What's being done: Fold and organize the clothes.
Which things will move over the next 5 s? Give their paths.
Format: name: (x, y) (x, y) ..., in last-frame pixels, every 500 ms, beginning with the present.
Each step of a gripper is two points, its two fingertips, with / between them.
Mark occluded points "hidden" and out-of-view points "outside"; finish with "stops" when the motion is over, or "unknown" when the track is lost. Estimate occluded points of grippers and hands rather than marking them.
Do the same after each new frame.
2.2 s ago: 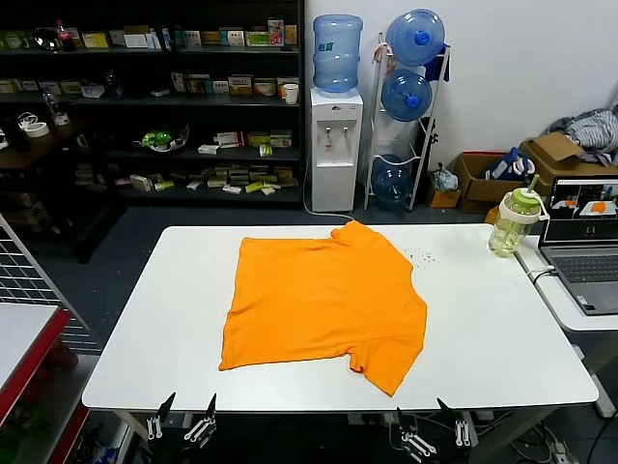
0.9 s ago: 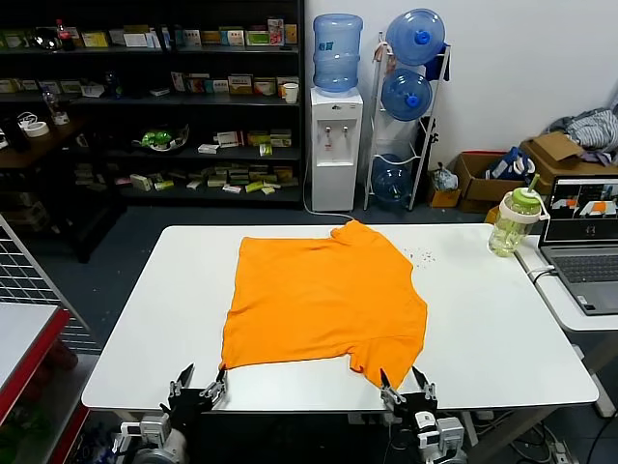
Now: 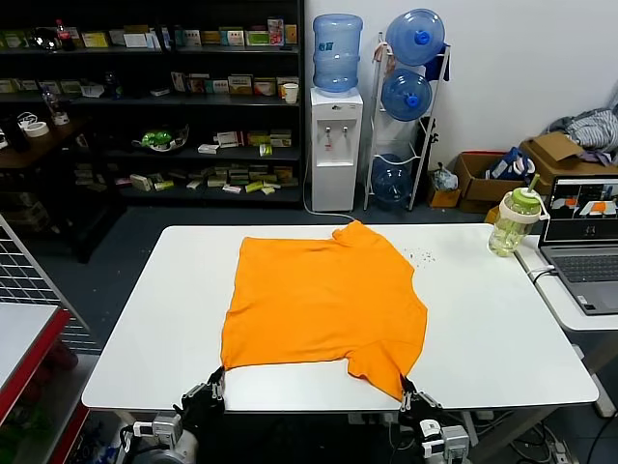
orange T-shirt: (326, 304) (329, 322) (332, 321) (333, 308) (332, 303) (332, 304) (332, 304) (332, 304) (332, 304) (332, 304) (333, 315)
left gripper: (222, 366)/(225, 367) (214, 376)/(217, 377) (213, 360)/(216, 361) (218, 329)/(221, 330) (222, 309)/(225, 310) (209, 314)/(229, 317) (211, 323)/(233, 326) (218, 333)/(237, 335) (226, 338)/(235, 339) (226, 340)/(229, 341) (221, 354)/(224, 356)
right gripper: (400, 374)/(403, 374) (416, 392)/(419, 392) (424, 372)/(427, 372) (425, 330)/(428, 330) (411, 302)/(418, 301) (402, 306)/(429, 301) (408, 323)/(431, 318) (417, 342)/(429, 338) (424, 347)/(429, 345) (429, 344)/(432, 344) (437, 358)/(440, 358)

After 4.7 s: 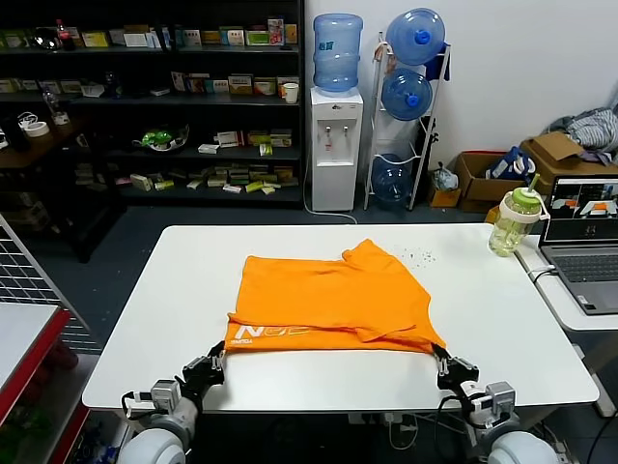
orange T-shirt: (332, 304) (334, 323) (335, 334) (335, 334) (335, 334) (335, 334) (335, 334) (335, 334) (336, 334) (337, 344) (339, 351)
left gripper: (223, 340)/(226, 342) (220, 364)/(223, 366) (210, 370)/(222, 371) (199, 307)/(231, 307) (214, 277)/(242, 277) (231, 277)/(251, 277) (244, 278)/(254, 279) (247, 278)/(250, 279) (243, 280)/(246, 282) (241, 300)/(244, 302) (237, 319)/(245, 322)
right gripper: (431, 343)/(434, 343) (441, 369)/(445, 367) (448, 378)/(463, 374) (423, 304)/(458, 301) (370, 255)/(399, 253) (364, 259)/(385, 254) (362, 263)/(374, 258) (368, 263)/(371, 262) (377, 265)/(380, 264) (398, 291)/(401, 290) (409, 312)/(419, 310)

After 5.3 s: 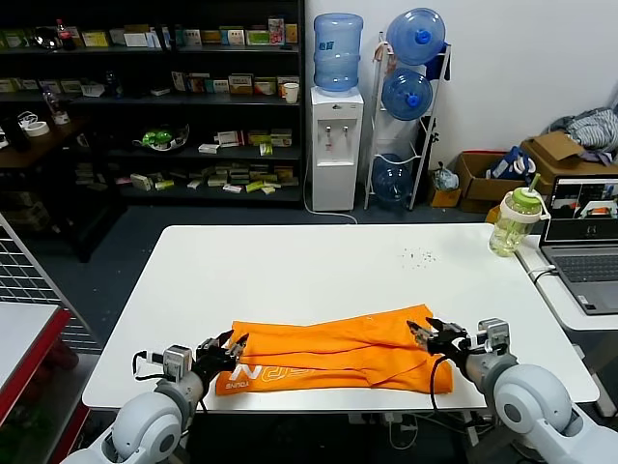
orange T-shirt: (341, 354) (341, 354) (341, 354) (332, 353) (286, 351) (224, 348) (233, 347) (252, 348) stops
left gripper: (234, 330)/(249, 334) (228, 342)/(249, 346) (229, 351)/(246, 353) (229, 349)/(232, 351) (186, 338)/(189, 340) (138, 324)/(141, 326) (188, 320)/(191, 322) (257, 321)/(261, 322) (256, 321)/(272, 321) (205, 328)/(233, 328) (176, 335)/(206, 336)
right gripper: (407, 321)/(426, 317) (410, 331)/(439, 327) (413, 337)/(448, 334) (412, 338)/(447, 335) (405, 335)/(439, 332) (399, 335)/(434, 332) (404, 346)/(440, 344) (412, 358)/(449, 357) stops

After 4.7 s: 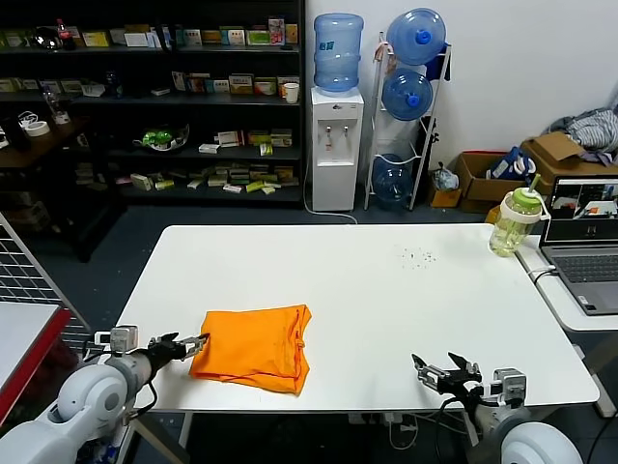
orange T-shirt: (253, 348) (253, 348) (253, 348) (252, 348) (250, 346) (199, 339) (150, 330) (187, 328) (297, 321) (339, 321) (339, 322)
left gripper: (179, 333)/(210, 334) (177, 336)/(206, 336) (187, 336)/(212, 336) (201, 335)/(211, 335) (202, 330)/(207, 330) (152, 321)/(155, 322) (108, 307)/(112, 308) (208, 308)/(212, 309) (334, 296)/(337, 298) (365, 299)/(370, 301) (298, 309)/(316, 311)
right gripper: (411, 354)/(448, 352) (414, 355)/(451, 353) (414, 356)/(451, 355) (414, 358)/(451, 356) (413, 357)/(450, 355) (410, 346)/(446, 343) (416, 336)/(451, 334) (428, 344)/(466, 343) (448, 357)/(487, 360) (454, 359)/(495, 361) (453, 349)/(496, 349)

